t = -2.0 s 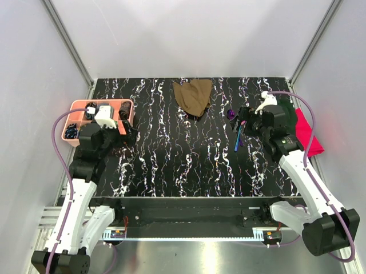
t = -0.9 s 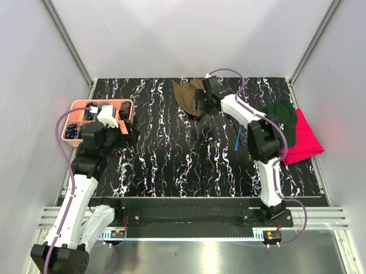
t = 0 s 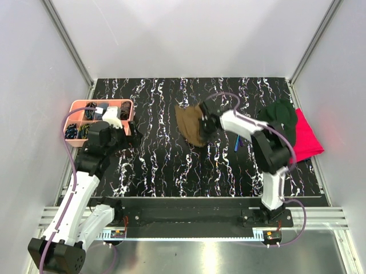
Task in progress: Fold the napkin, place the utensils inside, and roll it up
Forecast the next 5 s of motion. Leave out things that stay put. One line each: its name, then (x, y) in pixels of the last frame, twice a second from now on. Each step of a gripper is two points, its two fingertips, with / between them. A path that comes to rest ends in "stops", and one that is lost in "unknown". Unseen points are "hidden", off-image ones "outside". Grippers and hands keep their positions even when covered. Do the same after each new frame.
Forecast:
brown cloth napkin: (193, 124) (199, 155) (200, 155) (201, 156) (198, 148) (184, 104) (186, 120) (186, 122) (185, 121) (184, 123) (183, 127)
robot's left gripper: (123, 134)/(142, 134) (151, 143)/(166, 141) (167, 147)/(180, 145) (176, 144)/(186, 143) (181, 140)/(181, 140) (144, 95)/(144, 95) (139, 148)/(150, 145) (140, 154)/(152, 150) (142, 151)/(153, 148) (161, 146)/(170, 144) (148, 155)/(156, 151)
robot's right gripper: (200, 143)/(200, 143) (199, 152)/(215, 154) (198, 134)/(212, 135) (199, 139)/(208, 140) (202, 131)/(202, 131) (221, 97)/(222, 97) (223, 145)/(238, 147) (229, 137)/(242, 141) (229, 139)/(229, 139) (217, 156)/(218, 156) (216, 139)/(230, 144)

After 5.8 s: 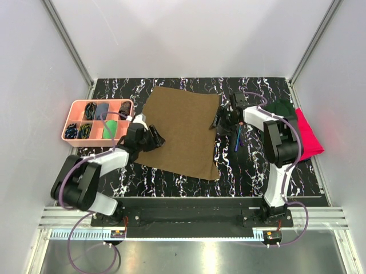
robot's left gripper: (156, 143)/(164, 140) (157, 148)/(164, 145) (157, 147)/(164, 144) (157, 145)/(164, 142) (154, 144)/(161, 141) (154, 144)/(161, 141) (158, 148)/(168, 145) (169, 156)/(179, 153) (167, 155)/(176, 152) stops
robot's right gripper: (210, 129)/(220, 134) (209, 130)/(209, 130) (219, 109)/(229, 113) (216, 130)/(226, 135) (221, 119)/(221, 119) (223, 122)/(230, 125) (208, 143)/(216, 146) (213, 126)/(223, 131) (216, 126)/(226, 132) (224, 103)/(226, 104) (231, 117)/(243, 122)

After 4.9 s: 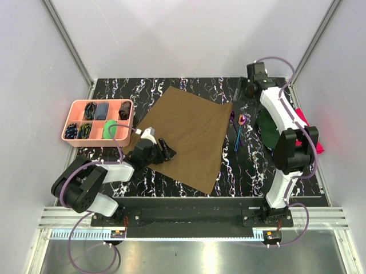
brown cloth napkin: (183, 138) (181, 137) (177, 136) (176, 135) (176, 135) (177, 134) (179, 132) (179, 135) (179, 136) stops
robot's left gripper: (166, 155)/(175, 153) (158, 152)/(168, 149) (154, 151)/(163, 147) (153, 150)/(162, 147) (153, 150)/(163, 147) (153, 150)/(163, 147) (153, 150)/(163, 147) (159, 154)/(172, 152) (152, 151)/(166, 150) (159, 162)/(172, 164) (172, 170)/(184, 175)
robot's right gripper: (234, 101)/(247, 105) (220, 133)/(230, 138) (214, 124)/(216, 125) (220, 105)/(227, 108) (218, 125)/(227, 129) (218, 122)/(218, 122) (226, 102)/(235, 105) (210, 147)/(220, 149) (193, 163)/(203, 165) (195, 163)/(205, 165) (204, 159)/(214, 163)

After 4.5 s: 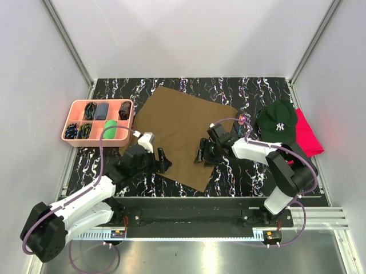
brown cloth napkin: (179, 137) (181, 138) (183, 138) (183, 138) (183, 138) (183, 138) (183, 138) (183, 139) (184, 137) (183, 134) (180, 129)
robot's left gripper: (158, 161)/(171, 163) (171, 170)/(184, 175) (190, 177)/(202, 184) (215, 185)/(223, 194) (218, 187)/(223, 194) (220, 185)/(224, 192) (222, 186)/(223, 188) (223, 188)/(223, 188) (216, 168)/(216, 168) (198, 152)/(198, 152) (184, 126)/(184, 126)
robot's right gripper: (195, 163)/(205, 165) (203, 159)/(213, 163) (212, 156)/(223, 161) (243, 127)/(257, 135) (242, 131)/(257, 140) (242, 133)/(256, 141) (241, 134)/(256, 142) (241, 134)/(256, 142) (241, 135)/(256, 143) (240, 136)/(254, 144) (237, 136)/(252, 144)

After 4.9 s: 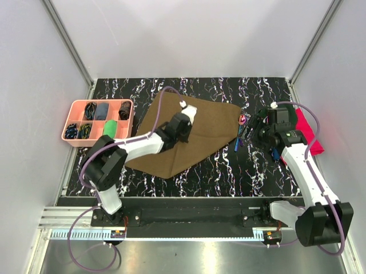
brown cloth napkin: (181, 130) (176, 126) (175, 122) (175, 120) (174, 119) stops
robot's left gripper: (187, 132)/(187, 132) (176, 108)/(176, 108) (167, 93)/(167, 93) (166, 90)/(166, 90) (162, 84)/(162, 84) (162, 83)/(162, 83) (161, 82)/(161, 82) (155, 82)/(169, 82) (156, 76)/(174, 77) (126, 95)/(147, 94) (122, 122)/(142, 122)
robot's right gripper: (238, 135)/(253, 144) (234, 136)/(248, 144) (232, 134)/(246, 141) (231, 135)/(245, 142) (230, 134)/(244, 141) (229, 134)/(242, 141) (229, 134)/(242, 142) (229, 134)/(242, 141) (233, 122)/(246, 129) (236, 121)/(247, 125) (239, 127)/(248, 130)

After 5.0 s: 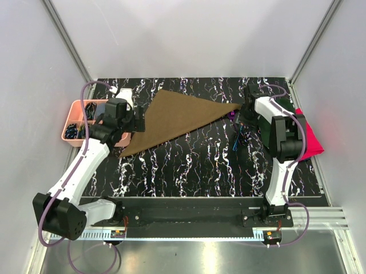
iridescent spoon with blue handle: (240, 133) (242, 134) (241, 134) (232, 128) (201, 119) (183, 116) (176, 116) stops
robot's left gripper: (122, 122)/(142, 122) (121, 121)/(142, 121) (120, 120)/(141, 121) (123, 121)/(144, 121) (127, 121)/(147, 122) (129, 122)/(148, 122) stops
robot's right gripper: (239, 127)/(248, 130) (242, 130)/(245, 131) (244, 131)/(244, 131) (237, 126)/(237, 126) (199, 113)/(199, 113) (181, 112)/(181, 112) (178, 114)/(178, 114) (181, 117)/(181, 117) (177, 115)/(179, 118) (177, 109)/(183, 115) (225, 110)/(236, 114)

